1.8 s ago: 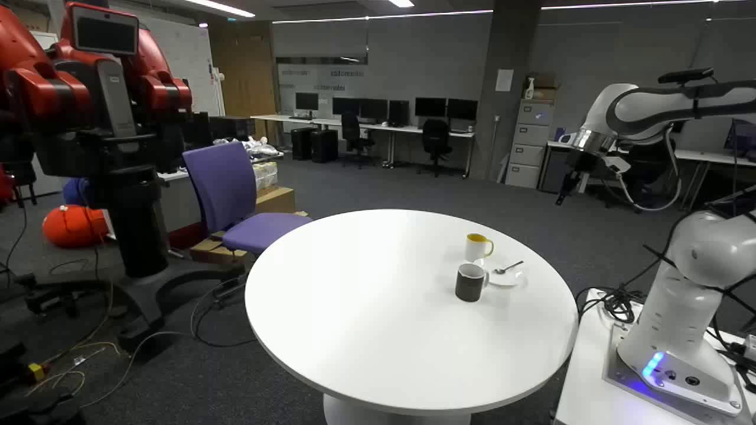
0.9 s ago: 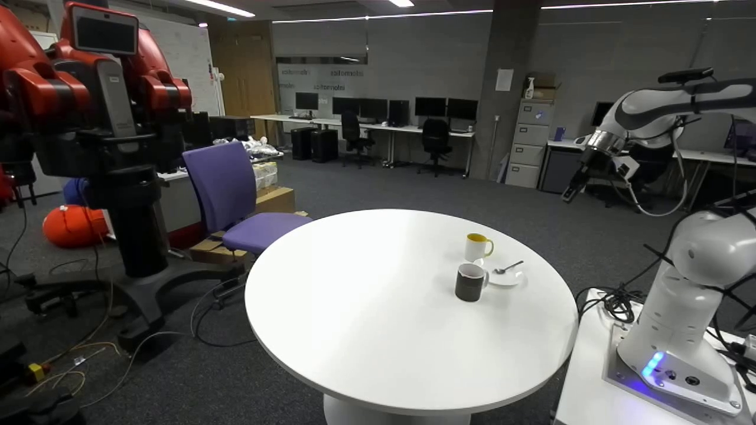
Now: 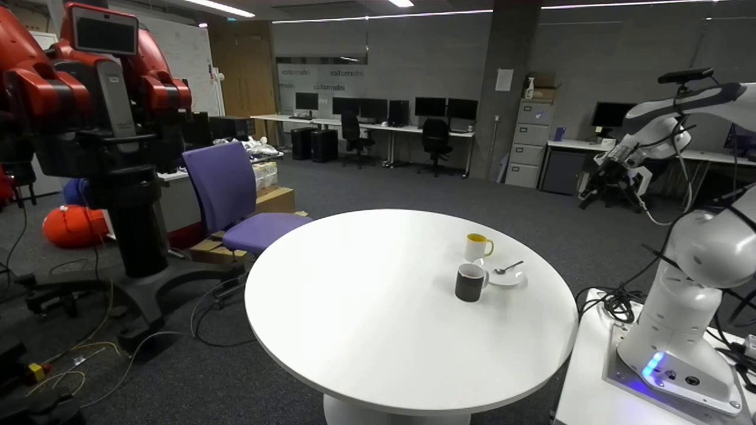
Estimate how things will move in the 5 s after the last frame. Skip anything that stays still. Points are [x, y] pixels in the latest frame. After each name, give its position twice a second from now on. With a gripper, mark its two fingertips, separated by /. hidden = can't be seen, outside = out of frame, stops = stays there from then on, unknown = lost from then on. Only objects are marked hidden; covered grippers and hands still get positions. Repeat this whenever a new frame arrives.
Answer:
gripper: [581, 209]/[581, 200] [587, 218]/[587, 207] [588, 228]/[587, 216] [579, 227]/[577, 216] [570, 227]/[567, 215] [568, 226]/[565, 215] [568, 227]/[565, 216] [562, 231]/[559, 219] [556, 236]/[551, 224] [555, 238]/[551, 226] [549, 241]/[546, 228]

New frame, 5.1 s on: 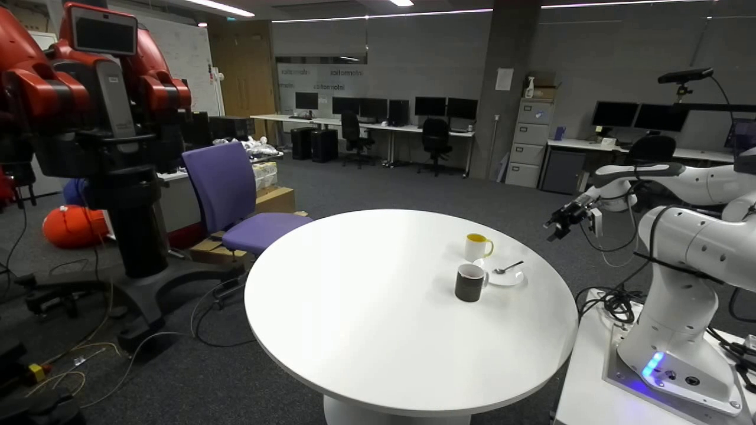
gripper: [548, 241]/[545, 229] [541, 242]/[539, 230] [538, 247]/[536, 235] [537, 251]/[535, 239] [534, 256]/[532, 244] [531, 258]/[529, 246] [528, 259]/[526, 247] [525, 261]/[523, 249] [522, 262]/[521, 249] stops

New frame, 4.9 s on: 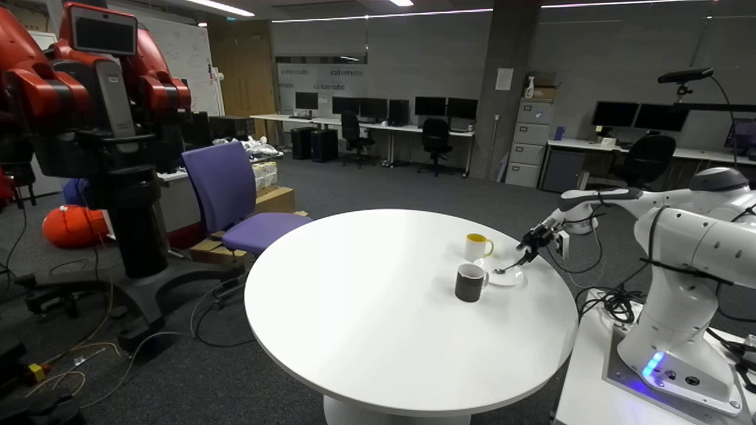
metal spoon: [508, 268] [508, 268] [508, 268] [506, 267] [506, 267] [506, 264] [506, 260] [503, 253] [497, 248] [497, 242] [497, 234]
gripper: [519, 265]/[518, 252] [519, 266]/[517, 253] [518, 266]/[516, 254] [516, 265]/[515, 259] [515, 262]/[515, 262] [515, 260]/[515, 260] [515, 256]/[515, 256] [512, 249]/[512, 248] [508, 242]/[508, 242] [507, 236]/[507, 236] [506, 226]/[506, 226]

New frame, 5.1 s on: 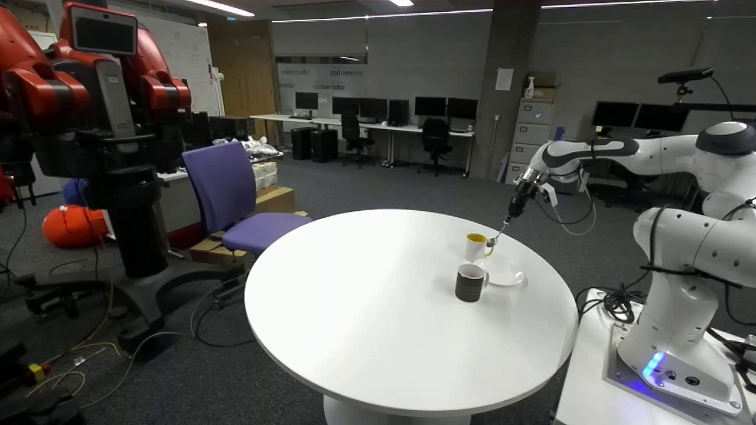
metal spoon: [497, 233] [496, 224] [494, 223] [492, 222] [489, 224] [489, 224] [490, 224] [490, 224] [490, 229] [488, 238] [487, 245]
gripper: [506, 225]/[506, 225] [503, 216]/[503, 216] [500, 208]/[500, 208] [497, 212]/[497, 212] [494, 214]/[494, 214] [495, 213]/[496, 213] [496, 213]/[496, 214] [496, 213]/[496, 214] [496, 214]/[496, 214] [492, 223]/[492, 223] [492, 235]/[492, 235]

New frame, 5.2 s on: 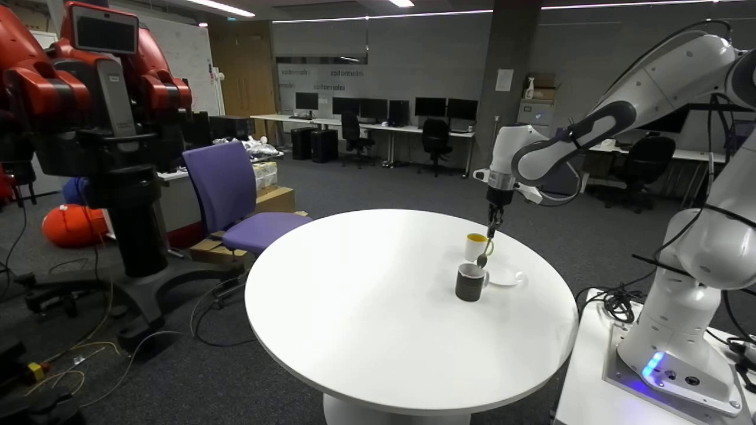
metal spoon: [487, 248] [477, 251] [475, 256] [475, 264] [472, 271] [469, 273] [470, 271] stops
gripper: [489, 236]/[489, 237] [479, 241]/[480, 241] [477, 245]/[477, 245] [477, 253]/[477, 254] [474, 260]/[474, 260] [470, 261]/[470, 261] [471, 261]/[471, 261] [469, 254]/[469, 254] stops

